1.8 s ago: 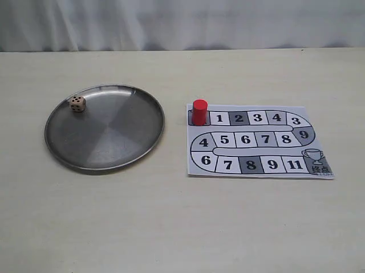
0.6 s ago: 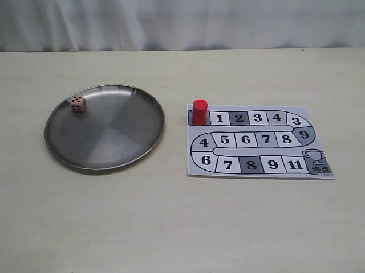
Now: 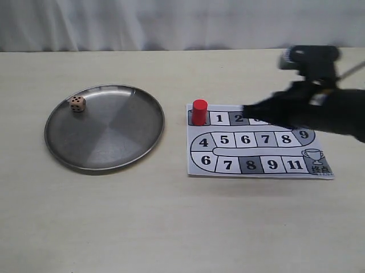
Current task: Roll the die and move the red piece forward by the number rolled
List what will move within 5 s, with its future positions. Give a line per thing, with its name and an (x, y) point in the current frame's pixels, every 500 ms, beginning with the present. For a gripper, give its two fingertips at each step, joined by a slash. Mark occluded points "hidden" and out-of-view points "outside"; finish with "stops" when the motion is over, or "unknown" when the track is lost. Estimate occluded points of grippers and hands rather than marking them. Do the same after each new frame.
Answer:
wooden die: (78, 104) (78, 104) hidden hidden hidden hidden hidden hidden hidden hidden (222, 148)
black robot gripper: (244, 115)/(244, 107) (96, 105)/(80, 95) (76, 113)/(72, 100) (60, 120)/(65, 104) (70, 118)/(79, 102) (123, 119)/(132, 103) (175, 120)/(186, 105) (216, 121)/(228, 106) (205, 109)/(215, 93) (192, 96)/(201, 80) (181, 91)/(188, 76)

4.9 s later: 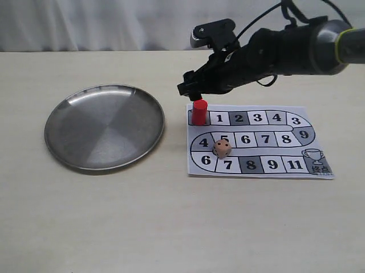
red cylinder game piece: (200, 113) (208, 103) (216, 93) (225, 84) (232, 72) (240, 60) (242, 108) stops
black robot gripper: (180, 92)/(186, 77) (188, 87)/(197, 73) (196, 82)/(208, 68) (204, 77)/(219, 64) (212, 66)/(227, 51) (220, 54)/(234, 39) (222, 101)/(235, 90) (221, 102)/(234, 91) (227, 71)/(236, 62) (254, 37)/(259, 25) (330, 65)/(339, 37)

